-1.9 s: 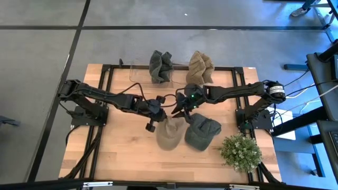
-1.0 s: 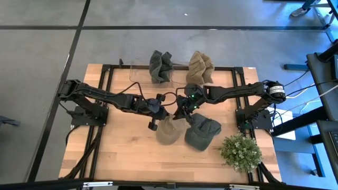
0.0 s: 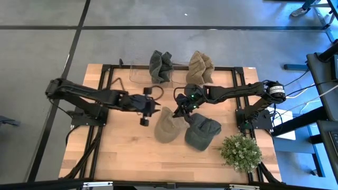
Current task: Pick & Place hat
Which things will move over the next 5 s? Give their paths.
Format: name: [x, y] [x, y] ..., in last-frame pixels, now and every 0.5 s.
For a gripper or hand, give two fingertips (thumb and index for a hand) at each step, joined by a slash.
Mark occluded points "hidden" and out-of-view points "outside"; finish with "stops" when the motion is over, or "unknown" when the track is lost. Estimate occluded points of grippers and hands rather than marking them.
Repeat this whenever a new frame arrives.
tan baseball cap: [170, 126] [173, 108] [183, 78] [187, 67] stops
robot's left gripper: [161, 105]/[160, 110] [147, 100]/[148, 104] [146, 100]/[147, 104] [147, 101]/[148, 105] [149, 103]/[149, 107] [150, 105]/[151, 109] [151, 105]/[151, 109] [151, 105]/[151, 109] [151, 111]/[151, 115] [150, 115]/[150, 119] [150, 115]/[150, 119]
robot's right gripper: [173, 117]/[173, 116] [173, 105]/[173, 104] [185, 64]/[186, 63] [188, 56]/[189, 55] [186, 62]/[187, 61] [188, 64]/[189, 63] [189, 67]/[193, 61] [188, 85]/[192, 79] [201, 116]/[204, 108] [210, 118]/[217, 114] [203, 125]/[209, 122]

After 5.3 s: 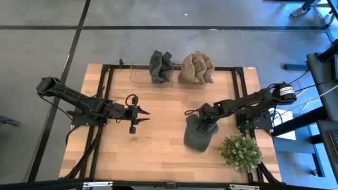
dark gray baseball cap: [200, 132] [195, 128] [181, 122] [167, 116] [159, 113] [160, 114] [160, 115] [156, 107] [150, 97] [150, 94] [148, 101]
robot's left gripper: [150, 114]/[150, 118] [150, 114]/[150, 118] [151, 104]/[152, 111] [152, 98]/[154, 107] [159, 102]/[161, 110] [163, 106]/[163, 110] [162, 108]/[162, 108] [160, 108]/[160, 108] [151, 97]/[151, 97] [143, 83]/[143, 83] [143, 95]/[143, 95]
robot's right gripper: [205, 121]/[206, 121] [198, 113]/[198, 113] [178, 106]/[178, 106] [166, 106]/[166, 106] [162, 106]/[162, 106] [163, 106]/[163, 106] [163, 107]/[163, 106] [166, 109]/[166, 105] [172, 109]/[172, 100] [173, 105]/[174, 96] [172, 98]/[173, 91]

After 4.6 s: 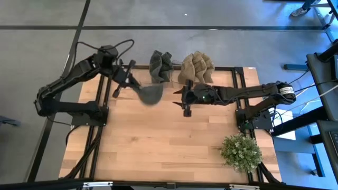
dark gray baseball cap: [150, 93] [148, 103] [148, 108] [149, 109] [148, 104] [152, 96] [156, 97] [162, 93] [162, 89] [151, 91] [146, 84]
robot's left gripper: [142, 88]/[142, 88] [143, 97]/[143, 97] [144, 102]/[144, 102] [145, 103]/[145, 103] [147, 99]/[147, 99] [154, 79]/[154, 79] [165, 90]/[165, 90] [164, 93]/[164, 93] [164, 89]/[164, 89] [153, 87]/[153, 87] [146, 86]/[146, 86]
robot's right gripper: [173, 102]/[174, 94] [171, 99]/[173, 91] [165, 107]/[165, 99] [163, 109]/[163, 103] [163, 107]/[163, 106] [162, 102]/[162, 101] [160, 101]/[160, 101] [161, 105]/[161, 100] [160, 110]/[160, 102] [161, 111]/[161, 103] [165, 110]/[165, 103]

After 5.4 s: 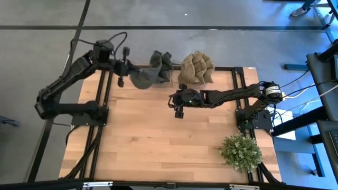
dark gray baseball cap: [144, 77] [150, 73] [153, 71] stops
hand on the left: outside [107, 187]/[112, 184] [109, 182]/[116, 179] [114, 175]/[122, 170] [115, 174]/[122, 168] [115, 175]/[122, 169] [117, 177]/[124, 172] [121, 179]/[128, 174] [126, 178]/[133, 171] [125, 179]/[132, 171] [125, 181]/[131, 171]
robot's left gripper: [141, 70]/[141, 70] [144, 64]/[144, 64] [150, 59]/[150, 59] [151, 56]/[151, 56] [153, 55]/[152, 56] [154, 57]/[153, 60] [152, 60]/[150, 65] [153, 61]/[151, 65] [160, 62]/[158, 66] [161, 70]/[158, 74] [164, 65]/[162, 69]
robot's right gripper: [168, 104]/[169, 97] [168, 98]/[170, 91] [168, 98]/[170, 91] [168, 98]/[170, 91] [167, 98]/[169, 91] [167, 98]/[169, 91] [167, 99]/[168, 92] [163, 97]/[165, 90] stops

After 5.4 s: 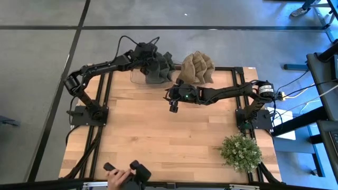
robot's left gripper: [158, 56]/[156, 60] [155, 45]/[155, 50] [148, 86]/[145, 90] [144, 93]/[143, 98] [139, 92]/[140, 96] [136, 90]/[137, 95] [131, 89]/[132, 93] stops
robot's right gripper: [164, 97]/[165, 91] [165, 97]/[167, 91] [186, 107]/[187, 100] [200, 112]/[201, 105] [206, 116]/[205, 109] [209, 115]/[208, 108] [212, 114]/[211, 107] stops

